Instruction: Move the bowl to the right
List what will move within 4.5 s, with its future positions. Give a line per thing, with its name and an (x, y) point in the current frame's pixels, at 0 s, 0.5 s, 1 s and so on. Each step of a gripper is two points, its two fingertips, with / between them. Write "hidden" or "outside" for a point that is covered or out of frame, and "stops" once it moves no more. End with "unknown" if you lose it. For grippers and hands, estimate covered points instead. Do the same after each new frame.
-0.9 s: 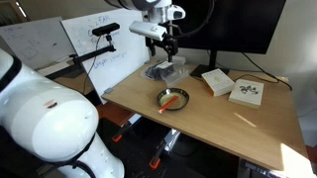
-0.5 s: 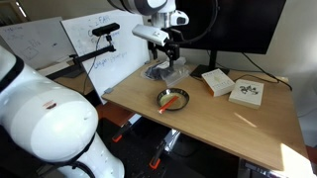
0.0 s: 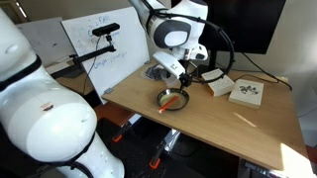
black-rimmed bowl: (173, 99) (173, 99) (173, 99) (173, 97) (180, 93) (194, 94) hidden (203, 106) (208, 108) (213, 106)
red stick packet: (168, 104) (168, 104) (168, 104) (169, 101) (173, 93) (186, 96) (195, 104) (200, 107) (204, 110) (209, 108)
gripper: (182, 88)/(170, 78) (185, 105)/(177, 93) (186, 112)/(181, 100) (184, 108)/(182, 104) (185, 103)/(184, 101) (201, 110)/(200, 108) (205, 128)/(205, 126) (195, 120)/(196, 118) (199, 121)/(199, 119) (204, 117)/(205, 115)

